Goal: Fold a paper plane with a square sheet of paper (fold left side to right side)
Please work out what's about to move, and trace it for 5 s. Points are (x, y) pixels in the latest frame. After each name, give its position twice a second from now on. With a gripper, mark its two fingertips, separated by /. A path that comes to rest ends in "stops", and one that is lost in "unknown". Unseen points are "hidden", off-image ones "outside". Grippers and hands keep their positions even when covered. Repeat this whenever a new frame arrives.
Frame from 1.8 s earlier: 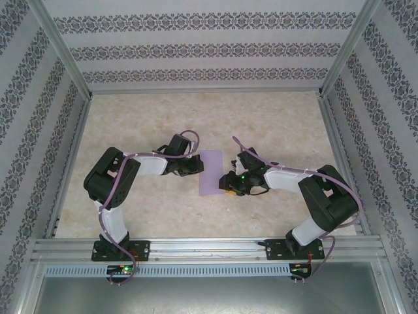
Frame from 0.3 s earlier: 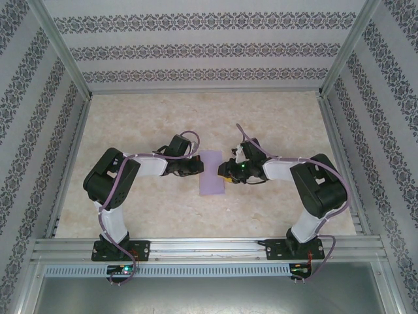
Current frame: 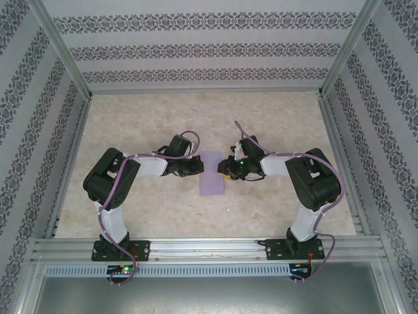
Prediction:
robot's left gripper: (203, 170)/(203, 170) (200, 166)/(205, 166) (210, 185)/(219, 191) (217, 188)/(227, 199) (217, 188)/(219, 191) (218, 190)/(218, 190) (215, 186)/(215, 186) (216, 186)/(216, 186) (215, 185)/(215, 185) (213, 185)/(213, 185) (210, 184)/(210, 184)
robot's right gripper: (217, 172)/(220, 174) (220, 173)/(220, 173) (220, 173)/(220, 173) (220, 173)/(220, 173) (220, 173)/(220, 173) (225, 160)/(229, 163) (237, 174)/(237, 174) (227, 188)/(227, 188) (225, 193)/(225, 193) stops

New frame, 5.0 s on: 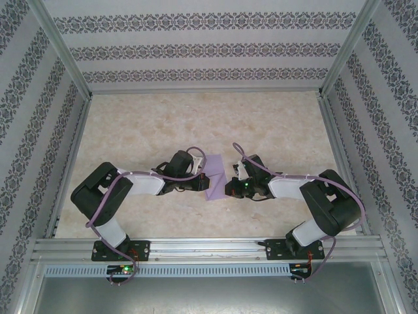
robot's right gripper: (225, 193)/(225, 193) (224, 193)/(224, 193) (224, 193)/(224, 193) (224, 193)/(224, 193) (224, 193)/(224, 193) (224, 193)/(224, 193) (224, 193)/(224, 193) (224, 192)/(224, 192) (224, 192)/(224, 192) (222, 185)/(222, 185) (213, 181)/(213, 181)

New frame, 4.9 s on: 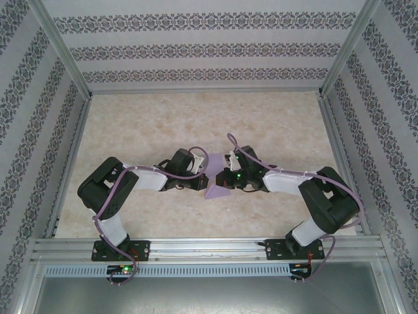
robot's left gripper: (208, 183)/(208, 183) (208, 183)/(208, 183) (208, 183)/(208, 183) (202, 177)/(205, 178) (208, 183)/(209, 183) (211, 192)/(212, 192) stops

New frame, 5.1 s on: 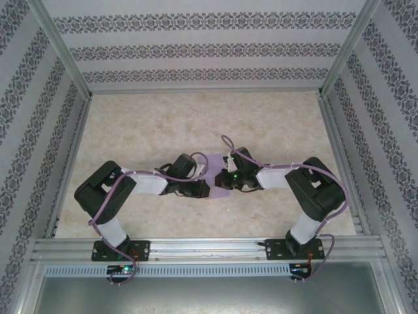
robot's left gripper: (209, 194)/(210, 194) (209, 194)/(209, 194) (209, 194)/(209, 194) (210, 193)/(210, 193) (210, 193)/(210, 193) (210, 193)/(210, 193) (211, 193)/(211, 193) (211, 193)/(211, 193) (211, 192)/(211, 192) (217, 187)/(217, 187) (216, 189)/(216, 189)
robot's right gripper: (215, 184)/(215, 184) (213, 179)/(213, 179) (211, 184)/(211, 184) (214, 183)/(214, 183) (217, 181)/(217, 181) (225, 174)/(225, 174) (231, 168)/(231, 168) (219, 176)/(219, 176) stops

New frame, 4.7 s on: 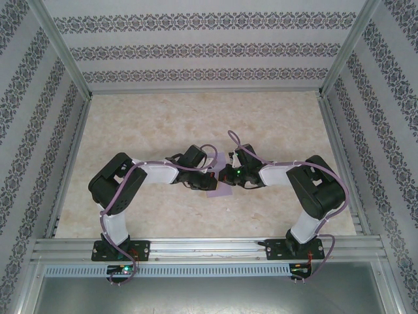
purple paper sheet: (216, 175) (216, 175) (216, 175) (216, 175) (216, 175) (216, 175) (215, 174) (214, 173) (214, 172) (214, 169) (218, 152)
robot's left gripper: (216, 188)/(216, 188) (215, 190)/(215, 190) (213, 194)/(213, 194) (210, 197)/(210, 197) (204, 187)/(207, 187) (201, 182)/(206, 181) (209, 179)/(209, 179) (206, 177)/(206, 177) (205, 177)/(205, 177) (199, 179)/(203, 179) (187, 154)/(198, 156)
robot's right gripper: (219, 179)/(219, 179) (220, 179)/(220, 179) (220, 179)/(220, 179) (220, 179)/(220, 179) (216, 174)/(220, 175) (230, 164)/(242, 169) (231, 170)/(239, 173) (216, 170)/(224, 173) (210, 167)/(216, 170) (212, 170)/(213, 170) (219, 147)/(219, 147)

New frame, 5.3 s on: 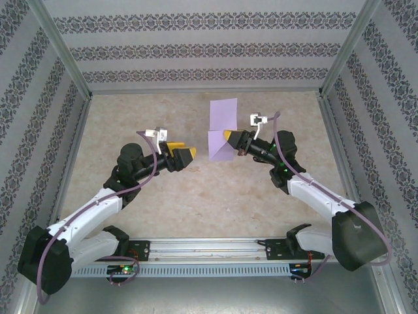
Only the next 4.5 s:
purple paper sheet: (223, 130) (210, 130) (209, 131) (205, 132) (195, 148) (190, 165) (185, 181) (200, 181) (204, 179) (204, 179)
robot's left gripper: (185, 145)/(195, 149) (199, 142)/(203, 144) (202, 142)/(202, 142) (198, 143)/(198, 143) (190, 160)/(190, 160) (170, 173)/(170, 173) (187, 186)/(187, 186) (203, 189)/(208, 189) (208, 177)/(217, 176) (190, 165)/(198, 165)
robot's right gripper: (224, 132)/(224, 132) (213, 132)/(213, 132) (211, 132)/(212, 132) (223, 135)/(227, 133) (250, 146)/(272, 148) (264, 154)/(287, 160) (264, 156)/(286, 162) (257, 161)/(279, 167) (247, 163)/(263, 168) (221, 174)/(225, 176)

